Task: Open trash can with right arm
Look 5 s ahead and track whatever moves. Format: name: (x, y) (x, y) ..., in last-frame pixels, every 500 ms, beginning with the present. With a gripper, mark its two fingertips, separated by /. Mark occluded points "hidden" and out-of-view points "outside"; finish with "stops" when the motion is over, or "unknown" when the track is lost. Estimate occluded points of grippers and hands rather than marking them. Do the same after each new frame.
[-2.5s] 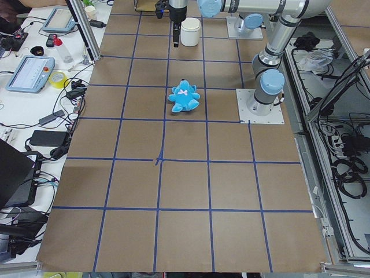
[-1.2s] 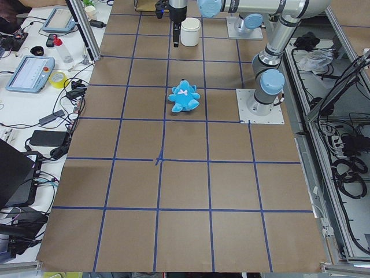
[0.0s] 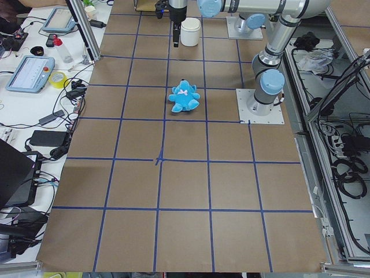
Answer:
robot's right gripper: outside outside (179, 2)/outside (182, 5)/(182, 4) (180, 7)/(180, 7) (183, 12)/(183, 12) (187, 12)/(187, 12) (188, 14)/(188, 14) (189, 17)/(189, 17) stops

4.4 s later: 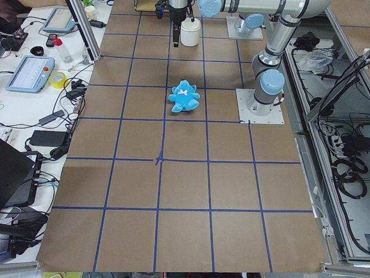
robot's right gripper: (190, 18)/(190, 18) (190, 19)/(190, 19) (189, 18)/(189, 18) (187, 9)/(187, 9) outside outside outside outside outside stops

